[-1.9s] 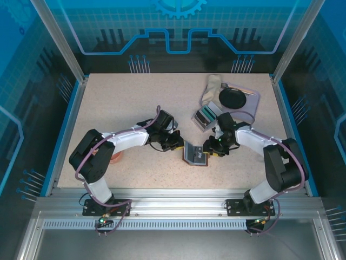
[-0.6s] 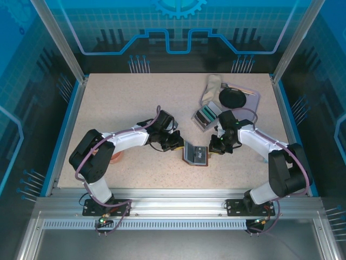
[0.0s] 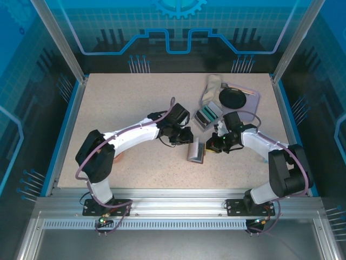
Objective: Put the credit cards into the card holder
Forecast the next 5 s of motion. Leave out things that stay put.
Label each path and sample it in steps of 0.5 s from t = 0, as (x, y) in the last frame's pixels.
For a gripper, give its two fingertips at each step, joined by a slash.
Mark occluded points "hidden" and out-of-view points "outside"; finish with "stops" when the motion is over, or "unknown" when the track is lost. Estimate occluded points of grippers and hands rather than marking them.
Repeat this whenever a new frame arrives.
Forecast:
robot's left gripper: (189, 143)/(191, 142) (200, 152)/(206, 150) (191, 142)/(200, 140) (178, 151)/(185, 149) (183, 156)/(190, 154) (184, 156)/(191, 154) stops
robot's right gripper: (206, 149)/(206, 149) (209, 150)/(209, 150) (209, 150)/(209, 150) (209, 151)/(209, 151) (208, 150)/(208, 150) (204, 148)/(204, 149) (200, 150)/(200, 150) (198, 151)/(198, 151) stops

